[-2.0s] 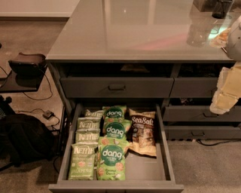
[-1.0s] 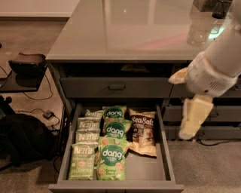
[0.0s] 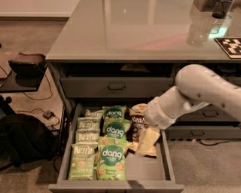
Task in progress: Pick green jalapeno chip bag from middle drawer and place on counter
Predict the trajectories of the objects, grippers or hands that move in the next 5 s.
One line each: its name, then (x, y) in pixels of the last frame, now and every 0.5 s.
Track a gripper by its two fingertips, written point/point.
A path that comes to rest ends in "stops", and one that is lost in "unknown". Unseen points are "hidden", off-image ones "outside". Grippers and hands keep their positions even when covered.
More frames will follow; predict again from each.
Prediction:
robot gripper: (138, 155)/(131, 109) (124, 159)/(120, 115) (109, 163)/(109, 121) (97, 166)/(100, 125) (92, 166)/(94, 125) (85, 167)/(88, 126) (77, 167)/(79, 128) (72, 172)/(74, 135) (70, 176)/(72, 139) (71, 177)/(74, 141) (77, 174)/(82, 142)

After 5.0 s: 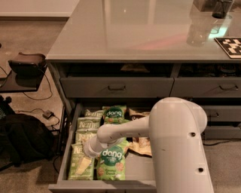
green jalapeno chip bag: (82, 161) (82, 162) (82, 163) (82, 163) (82, 163) (82, 160) (84, 152) (108, 143) (129, 137) (147, 131) (159, 123)
robot gripper: (77, 174)/(82, 142) (79, 175)/(84, 142) (79, 172)/(84, 146) (79, 169)/(84, 150) (78, 168)/(82, 153) (79, 163)/(83, 151) (84, 148)/(85, 142) (111, 140)/(112, 134) (135, 133)/(136, 127) (154, 128)/(155, 121) (170, 122)/(171, 114)

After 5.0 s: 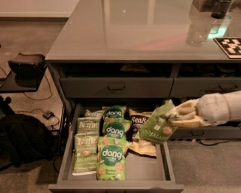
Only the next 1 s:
green jalapeno chip bag: (159, 123) (163, 107) (167, 92)
robot gripper: (170, 122)/(171, 114) (176, 106)/(177, 98) (182, 90)/(184, 81)

